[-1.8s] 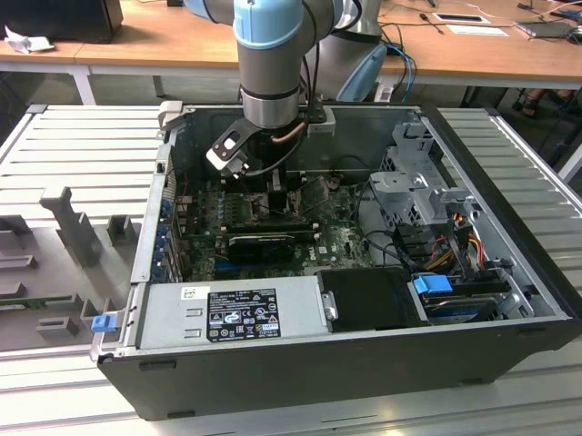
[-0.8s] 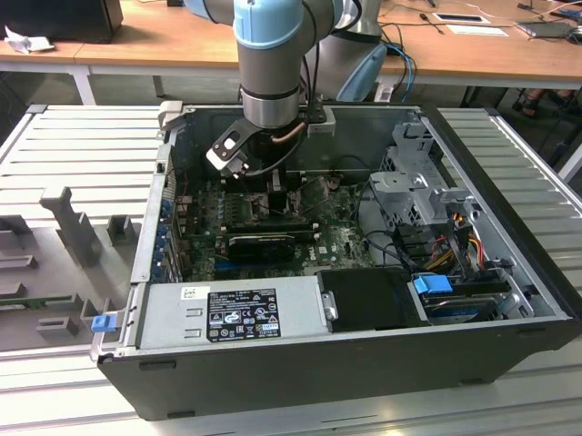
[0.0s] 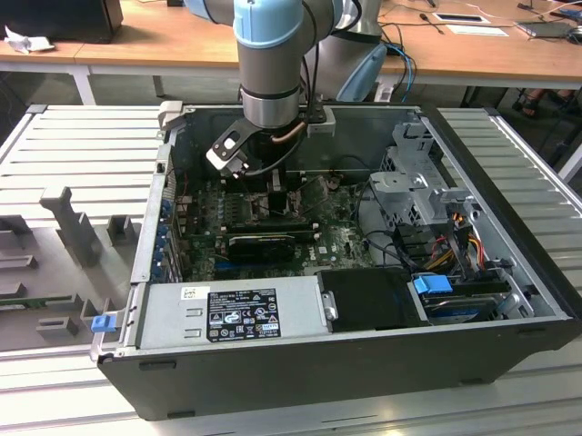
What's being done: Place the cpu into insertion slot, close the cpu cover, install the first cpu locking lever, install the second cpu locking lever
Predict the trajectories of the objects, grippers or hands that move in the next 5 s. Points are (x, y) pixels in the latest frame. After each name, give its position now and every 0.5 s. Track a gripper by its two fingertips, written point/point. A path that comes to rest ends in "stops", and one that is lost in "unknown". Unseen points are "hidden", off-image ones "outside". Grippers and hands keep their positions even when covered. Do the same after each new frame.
gripper: (276, 218)/(275, 200) (276, 218)/(275, 200) (276, 219)/(274, 198) (277, 218)/(274, 197) (277, 214)/(275, 197) (276, 206)/(276, 201) (276, 201)/(276, 201) (276, 199)/(276, 199) (280, 200)/(280, 200) (282, 199)/(282, 199) (282, 195)/(282, 195)

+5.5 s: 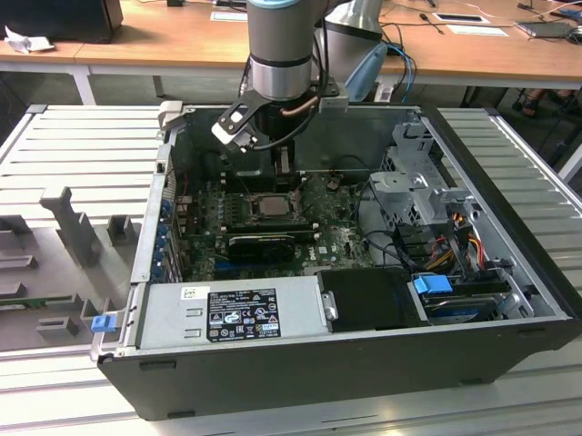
gripper: (282, 192)/(282, 192) (282, 191)/(282, 191) (282, 190)/(282, 190) (282, 190)/(282, 189) (283, 188)/(283, 188) (283, 188)/(283, 187) (283, 187)/(283, 187) (283, 185)/(283, 185) (283, 183)/(283, 183) stops

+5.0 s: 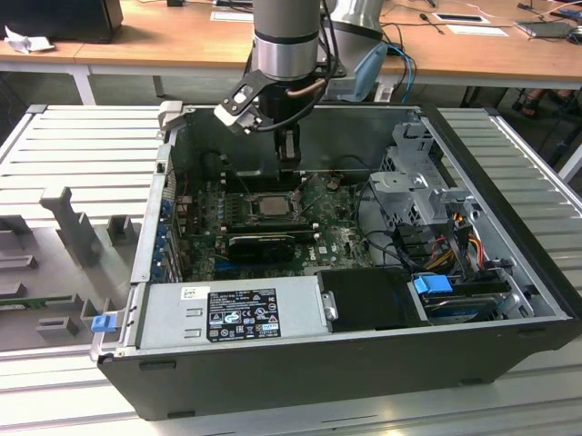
gripper: (287, 181)/(287, 181) (291, 181)/(291, 181) (296, 181)/(296, 181) (301, 181)/(301, 180) (305, 181)/(305, 180) (309, 180)/(308, 180) (313, 180)/(313, 180) (318, 180)/(318, 180) (321, 180)/(321, 180) (325, 180)/(325, 180) (327, 180)/(326, 180)

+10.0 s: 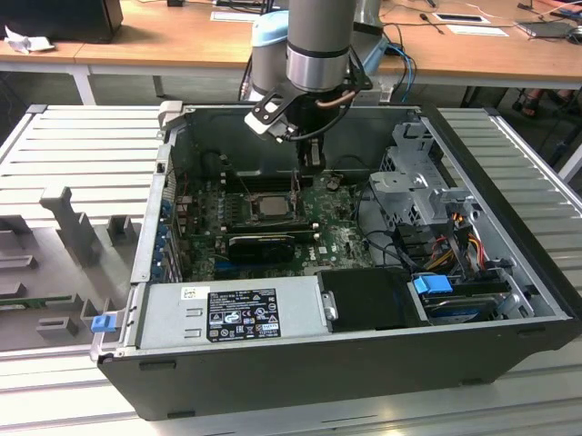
metal CPU socket cover: (294, 190) (277, 203) stops
gripper: (306, 186)/(306, 186) (296, 187)/(296, 187) (289, 194)/(289, 194) (282, 197)/(282, 197) (278, 197)/(278, 197) (276, 197)/(276, 197) (275, 197)/(275, 197) (275, 196)/(275, 196) (275, 193)/(275, 193) (275, 190)/(275, 189) (276, 187)/(275, 186)

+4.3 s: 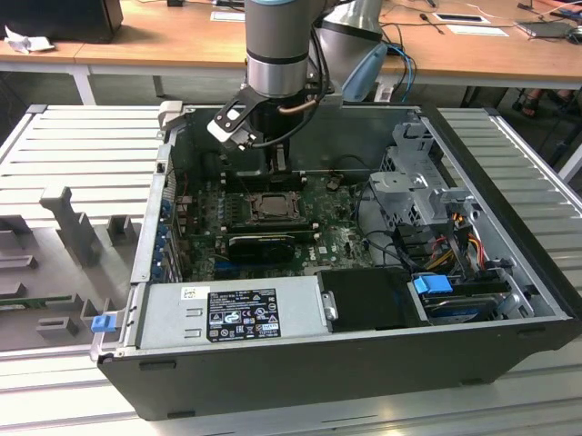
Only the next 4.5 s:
gripper: (275, 190)/(275, 190) (276, 189)/(275, 188) (276, 184)/(276, 184) (276, 179)/(276, 178) stops

